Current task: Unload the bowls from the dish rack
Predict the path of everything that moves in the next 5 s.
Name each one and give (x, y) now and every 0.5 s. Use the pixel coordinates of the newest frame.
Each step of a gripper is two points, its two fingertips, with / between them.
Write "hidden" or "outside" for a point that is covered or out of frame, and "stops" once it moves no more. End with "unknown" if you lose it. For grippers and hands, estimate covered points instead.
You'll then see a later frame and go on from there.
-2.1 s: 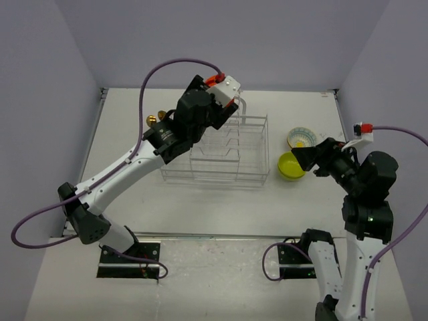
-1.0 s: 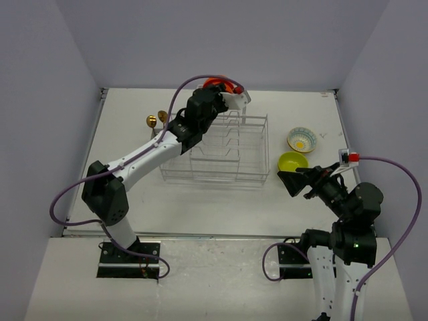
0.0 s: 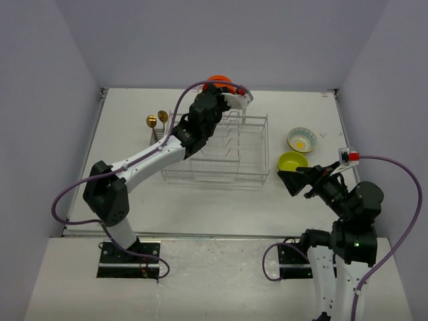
orange bowl: (219, 96) (219, 96) (229, 87) (253, 111) (259, 123) (268, 133) (258, 192) (248, 200) (246, 205) (247, 215) (246, 217)
robot's left gripper: (213, 85)/(213, 85) (212, 83)/(212, 83) (217, 81)/(217, 81) (234, 106)/(234, 106) (242, 119)/(242, 119) (229, 115)/(257, 120) (147, 102)/(178, 98) (168, 108)/(198, 109) (168, 104)/(198, 105) stops
robot's right gripper: (280, 171)/(297, 167) (280, 170)/(297, 167) (280, 165)/(295, 163) (275, 126)/(292, 124) (269, 118)/(279, 118) (281, 131)/(283, 131) (267, 191)/(269, 191) (257, 203)/(258, 203) (254, 208)/(255, 208) (257, 217)/(258, 217) (251, 217)/(261, 217)

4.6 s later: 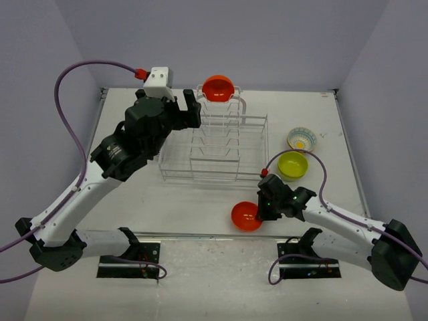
orange bowl: (218, 89) (218, 89) (218, 89) (218, 89) (218, 88) (219, 85) (217, 81) (212, 77) (210, 66) (202, 85) (226, 134)
robot's left gripper: (169, 103)/(199, 104) (168, 98)/(198, 101) (194, 76)/(214, 96) (200, 62)/(214, 83) (211, 75)/(215, 83) (210, 73)/(211, 75) (209, 71)/(210, 73) (201, 65)/(202, 68) (197, 54)/(200, 56) (195, 102)/(197, 102) (215, 137)/(217, 137)
robot's right gripper: (257, 218)/(258, 218) (251, 214)/(262, 214) (267, 192)/(283, 191) (271, 198)/(287, 193) (266, 197)/(284, 191) (267, 196)/(284, 190) (267, 195)/(285, 189) (265, 195)/(283, 189) (264, 188)/(283, 182) (248, 131)/(271, 128) (237, 128)/(255, 127)

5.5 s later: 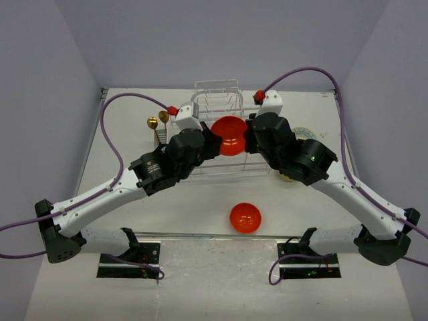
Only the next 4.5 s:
orange bowl: (229, 136) (248, 142) (258, 179) (249, 210) (247, 212) (244, 215) stops
robot's left gripper: (219, 138)/(221, 138) (204, 131)/(230, 129) (139, 139)/(165, 138) (142, 155)/(169, 158) (138, 157)/(166, 159) (137, 156)/(165, 159) (141, 156)/(169, 159) (142, 156)/(169, 155) (111, 156)/(137, 147) (104, 168)/(131, 159)
robot's right gripper: (247, 132)/(247, 132) (264, 141)/(264, 141) (266, 197)/(267, 197) (262, 208)/(262, 208) (259, 211)/(260, 211) (255, 214)/(258, 214) (255, 214)/(260, 213) (261, 197)/(268, 196) (306, 156)/(336, 163) (326, 172)/(356, 179)

